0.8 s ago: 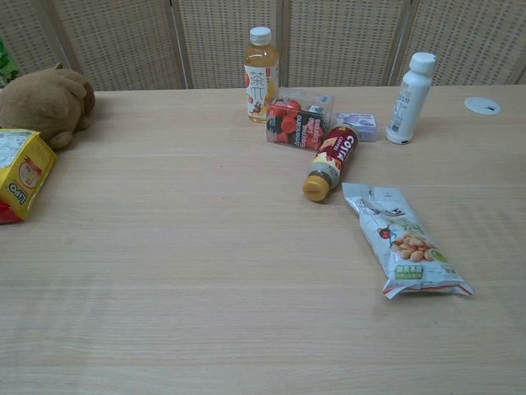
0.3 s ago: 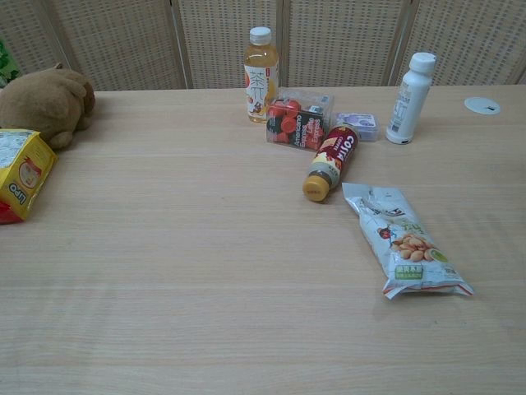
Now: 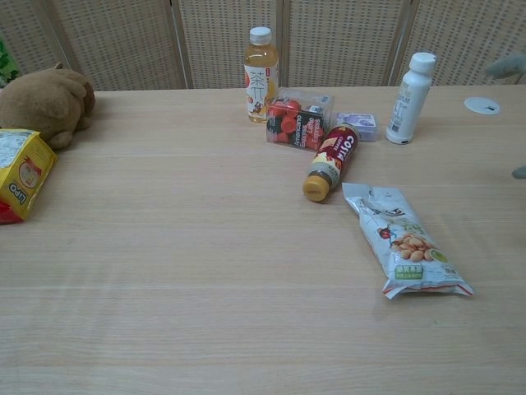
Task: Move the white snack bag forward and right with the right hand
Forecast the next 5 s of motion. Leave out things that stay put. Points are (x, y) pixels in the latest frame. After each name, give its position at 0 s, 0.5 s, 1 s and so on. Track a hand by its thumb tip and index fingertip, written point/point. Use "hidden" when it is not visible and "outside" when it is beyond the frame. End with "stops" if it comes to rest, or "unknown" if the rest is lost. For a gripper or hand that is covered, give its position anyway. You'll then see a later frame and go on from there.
white snack bag: (401, 240) (401, 240) (401, 240) (401, 239) (401, 235) (420, 202) (426, 194) (428, 194) (430, 194) (439, 206) (447, 202)
right robot hand: (513, 174)/(486, 72) (457, 211)/(428, 112) (419, 249)/(384, 155) (401, 260)/(366, 169) (387, 265)/(354, 179) (403, 224)/(375, 146) (405, 204)/(379, 128) (406, 207)/(391, 139) (408, 211)/(400, 151) (412, 211)/(405, 161) (418, 199)/(413, 158)

